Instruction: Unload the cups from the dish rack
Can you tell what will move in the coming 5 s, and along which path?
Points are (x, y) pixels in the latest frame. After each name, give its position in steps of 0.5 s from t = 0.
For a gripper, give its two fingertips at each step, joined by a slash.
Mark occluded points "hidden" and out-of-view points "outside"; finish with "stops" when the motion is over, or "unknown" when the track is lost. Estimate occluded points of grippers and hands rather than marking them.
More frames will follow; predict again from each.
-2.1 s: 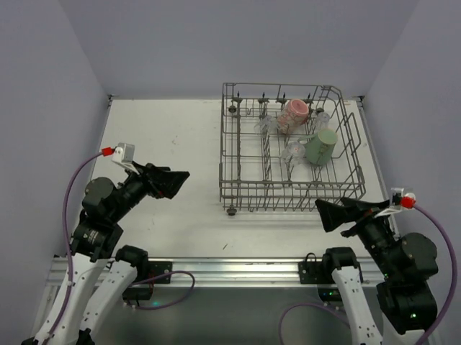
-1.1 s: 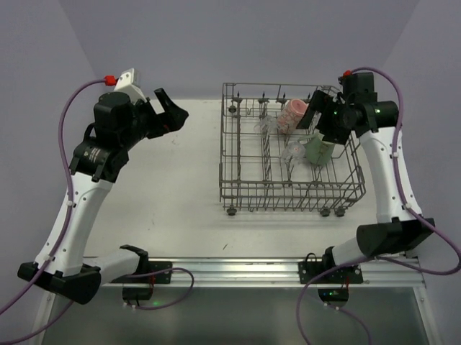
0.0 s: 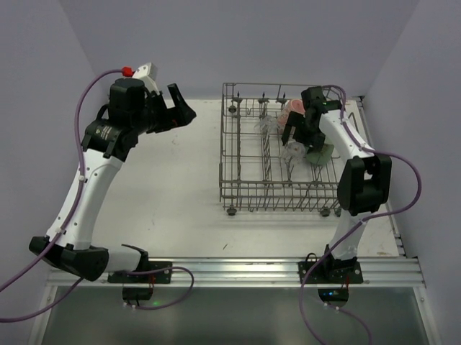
large clear glass: (292, 152) (292, 152) (288, 152) (287, 152) (287, 152) (287, 152) (287, 152) (287, 152) (286, 152) (283, 145) (275, 127)
robot's left gripper: (170, 120)/(195, 114) (171, 120)/(196, 114) (172, 120)/(196, 114) (173, 121)/(198, 114) (174, 123)/(198, 116) (175, 124)/(199, 118) (174, 124)/(198, 118) (173, 124)/(197, 117) (173, 124)/(197, 117) (176, 126)/(199, 119) (203, 117)/(219, 109)
robot's right gripper: (285, 144)/(306, 152) (283, 144)/(303, 151) (291, 141)/(291, 141) (279, 139)/(301, 145) (275, 143)/(298, 147) (278, 148)/(302, 151) (276, 150)/(299, 153) (275, 153)/(296, 157) (276, 155)/(294, 158) (277, 149)/(295, 152) (272, 120)/(290, 127)

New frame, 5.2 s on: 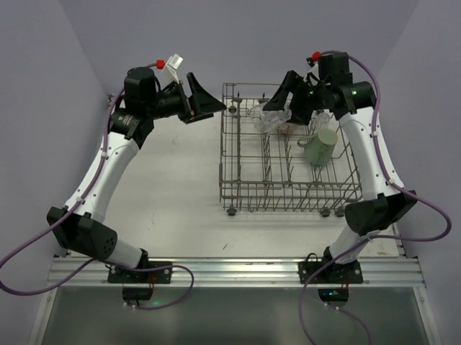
large clear glass: (272, 118) (247, 115) (239, 107) (234, 102) (231, 102) (201, 106) (155, 114) (128, 120) (124, 139) (123, 146) (123, 148)
robot's left gripper: (214, 113)/(225, 106) (222, 106)/(226, 101) (223, 105)/(226, 102) (225, 103)/(227, 101) (225, 101)/(225, 101) (208, 103)/(208, 103) (156, 107)/(156, 107) (136, 115)/(136, 114) (130, 133)/(130, 133) (130, 140)/(130, 140) (127, 147)/(135, 142)
robot's right gripper: (265, 109)/(280, 119) (247, 105)/(252, 121) (244, 91)/(245, 109) (234, 92)/(233, 111) (232, 95)/(231, 114) (238, 95)/(242, 116) (261, 114)/(275, 127) (268, 139)/(288, 149) (270, 128)/(291, 138) (269, 123)/(291, 133) (270, 118)/(293, 128)

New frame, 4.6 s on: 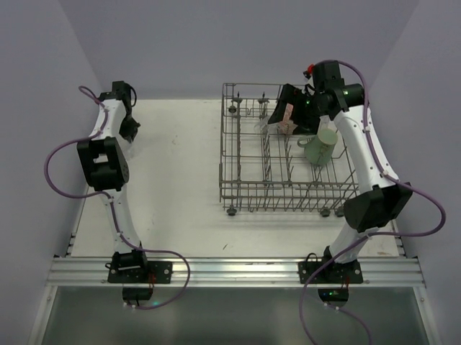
small clear glass: (267, 124) (267, 124) (267, 124) (267, 124) (267, 124) (265, 124) (271, 118) (282, 109) (282, 123) (271, 120) (265, 114)
robot's left gripper: (130, 141)/(130, 141) (125, 149)/(137, 141) (123, 139)/(135, 127) (132, 143)/(145, 130) (143, 134)/(155, 120) (145, 122)/(158, 108) (167, 110)/(180, 98) (216, 93)/(223, 83) (245, 110)/(243, 99) (253, 110)/(249, 99) (263, 109)/(258, 97)
robot's right gripper: (270, 122)/(292, 132) (270, 115)/(293, 125) (264, 114)/(285, 122) (258, 118)/(279, 124) (257, 121)/(277, 128) (259, 119)/(270, 123) (262, 118)/(274, 122) (278, 92)/(291, 97) (279, 109)/(290, 115) (268, 105)/(277, 113) (261, 99)/(269, 107)

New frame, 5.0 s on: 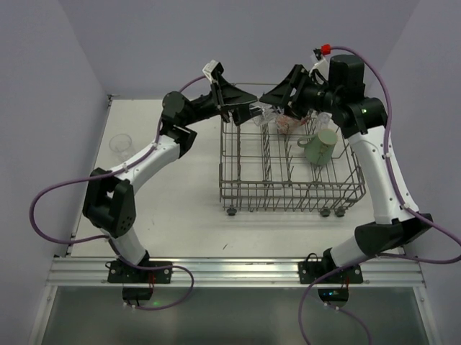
small clear glass: (265, 114) (261, 111) (230, 108) (179, 113) (156, 132) (155, 145) (152, 149) stops
robot's left gripper: (262, 109)/(258, 98) (265, 104)/(264, 102) (232, 104)/(231, 102) (185, 108)/(187, 106) (161, 135)/(163, 134) (159, 150)/(161, 149) (154, 154)/(159, 152) (151, 150)/(159, 146) (150, 135)/(159, 131) (159, 135)/(171, 130) (160, 134)/(174, 128)
robot's right gripper: (262, 99)/(270, 107) (256, 96)/(264, 104) (258, 95)/(275, 109) (277, 126)/(300, 135) (292, 128)/(318, 137) (293, 135)/(320, 143) (289, 136)/(315, 143) (286, 114)/(312, 123) (296, 110)/(318, 122) (289, 99)/(310, 111) (287, 105)/(306, 117)

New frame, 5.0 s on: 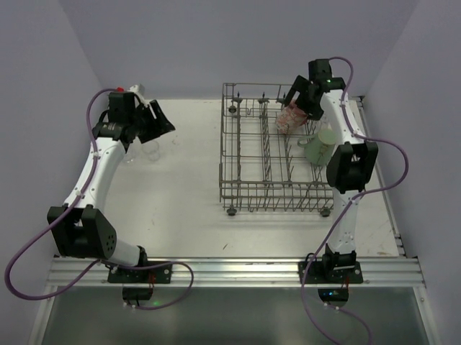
pink patterned mug: (292, 116) (292, 116) (292, 116) (292, 116) (293, 116) (294, 114) (300, 99) (293, 96) (270, 112) (265, 109) (259, 106)
robot's left gripper: (160, 134)/(174, 128) (161, 135)/(175, 129) (162, 135)/(175, 129) (163, 137)/(176, 131) (164, 134)/(177, 128) (170, 128)/(181, 121) (186, 124)/(194, 116) (227, 109)/(227, 101) (243, 107)/(240, 100) (244, 109)/(242, 101) (253, 106)/(250, 99)
robot's right gripper: (287, 105)/(306, 117) (286, 106)/(305, 117) (285, 106)/(304, 117) (285, 107)/(303, 117) (285, 107)/(303, 116) (287, 103)/(306, 113) (296, 84)/(315, 97) (289, 79)/(305, 97) (265, 98)/(279, 116) (265, 90)/(278, 109) (249, 90)/(262, 108)

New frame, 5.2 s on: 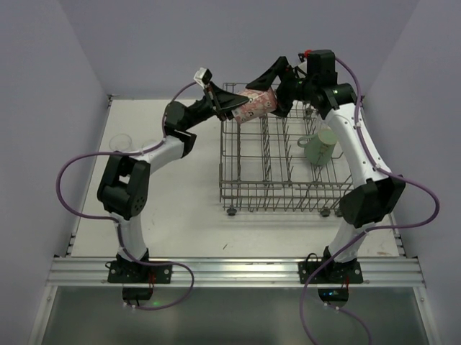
pink patterned mug: (254, 105) (251, 109) (227, 108) (191, 96) (164, 118) (141, 165) (141, 178) stops
robot's left gripper: (251, 102)/(249, 99) (248, 104)/(247, 102) (229, 109)/(228, 107) (195, 98)/(194, 97) (164, 121)/(166, 120) (150, 171)/(152, 170) (151, 175)/(154, 174) (152, 176)/(154, 176) (148, 173)/(156, 171) (147, 164)/(156, 161) (148, 163)/(157, 160)
robot's right gripper: (248, 88)/(259, 107) (245, 92)/(256, 111) (263, 92)/(272, 112) (270, 108)/(281, 125) (265, 112)/(276, 129) (271, 112)/(287, 128) (283, 130)/(306, 143) (296, 131)/(320, 143) (311, 132)/(333, 148) (317, 137)/(335, 153) (320, 129)/(337, 146)

